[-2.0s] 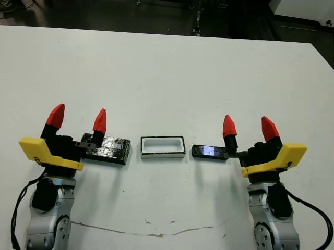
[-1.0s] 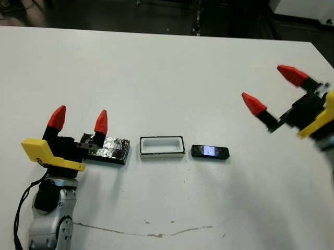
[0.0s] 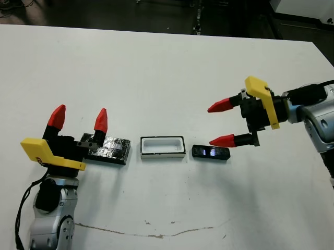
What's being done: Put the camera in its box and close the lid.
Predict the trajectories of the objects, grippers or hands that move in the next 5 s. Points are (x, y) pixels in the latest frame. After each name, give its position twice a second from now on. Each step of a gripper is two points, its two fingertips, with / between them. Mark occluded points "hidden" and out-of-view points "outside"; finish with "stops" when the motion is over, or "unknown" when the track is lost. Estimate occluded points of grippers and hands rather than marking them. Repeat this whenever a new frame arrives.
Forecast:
black camera: (211, 152) (211, 152) (211, 152) (211, 152) (211, 152) (211, 152) (210, 152) (209, 141) (207, 124) (197, 121) (181, 127)
right gripper: (209, 143)/(208, 111) (210, 155)/(207, 123) (208, 160)/(203, 127) (206, 164)/(201, 131) (204, 166)/(200, 133) (200, 164)/(198, 138) (199, 159)/(198, 143) (197, 146)/(198, 133) (195, 126)/(198, 115) (184, 123)/(188, 111) (169, 130)/(172, 118)

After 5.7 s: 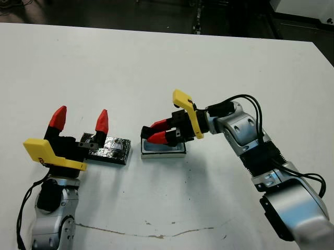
black camera: (159, 136) (160, 139) (162, 141) (164, 142) (165, 143) (165, 144) (162, 145) stops
left gripper: (65, 106)/(105, 109) (65, 106)/(105, 109) (65, 106)/(105, 109) (65, 106)/(105, 109) (65, 106)/(105, 109) (65, 106)/(106, 109) (66, 106)/(106, 109) (65, 105)/(106, 109) (63, 103)/(104, 108) (61, 101)/(103, 107) (70, 82)/(101, 109)
right gripper: (147, 140)/(150, 128) (148, 143)/(150, 131) (150, 146)/(152, 133) (152, 147)/(154, 134) (154, 147)/(155, 135) (160, 149)/(160, 134) (165, 153)/(165, 131) (177, 151)/(181, 125) (205, 140)/(219, 124) (234, 130)/(257, 123) (241, 130)/(252, 128)

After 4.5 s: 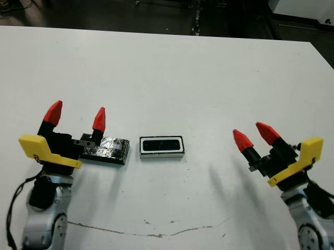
left gripper: (61, 101)/(103, 107) (70, 82)/(101, 109) (91, 79)/(95, 120) (103, 97)/(100, 137) (115, 116)/(104, 153) (119, 126)/(106, 161) (117, 130)/(105, 164) (118, 131)/(107, 164) (118, 132)/(107, 164) (116, 133)/(108, 161) (114, 134)/(109, 158)
right gripper: (234, 130)/(257, 123) (241, 130)/(252, 128) (242, 131)/(245, 130) (241, 131)/(244, 130) (241, 132)/(244, 131) (240, 132)/(243, 131) (239, 133)/(242, 132) stops

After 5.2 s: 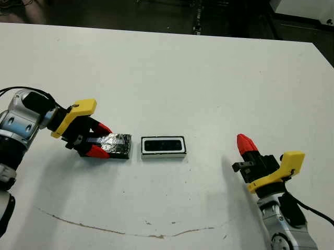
glossy black box lid: (105, 145) (106, 143) (111, 116) (121, 122) (131, 130) (137, 136) (142, 139) (150, 141) (156, 142) (160, 143) (164, 144)
left gripper: (113, 134)/(110, 157) (113, 132)/(111, 154) (112, 104)/(122, 123) (121, 110)/(131, 129) (130, 118)/(140, 137) (138, 124)/(146, 144) (143, 126)/(149, 146) (152, 128)/(159, 148) (158, 130)/(164, 149) (162, 131)/(168, 151) (166, 132)/(172, 153)

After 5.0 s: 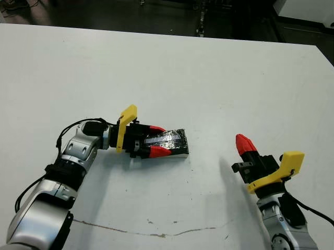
left gripper: (166, 132)/(172, 153) (169, 132)/(174, 152) (172, 134)/(176, 154) (173, 135)/(176, 157) (171, 129)/(174, 159) (161, 128)/(165, 161) (132, 114)/(143, 143) (98, 95)/(119, 120) (133, 99)/(152, 111) (159, 118)/(166, 122) (161, 129)/(164, 131)

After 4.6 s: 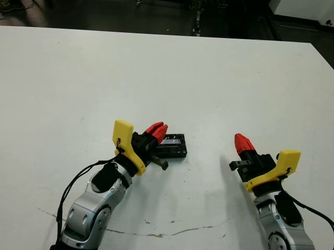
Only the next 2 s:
left gripper: (163, 122)/(168, 125) (161, 130)/(163, 132) (158, 133)/(161, 136) (137, 126)/(140, 128) (88, 102)/(92, 103)
right gripper: (235, 134)/(239, 133) (233, 134)/(236, 133) (233, 135)/(236, 134) (235, 131)/(238, 130) (242, 118)/(246, 117)

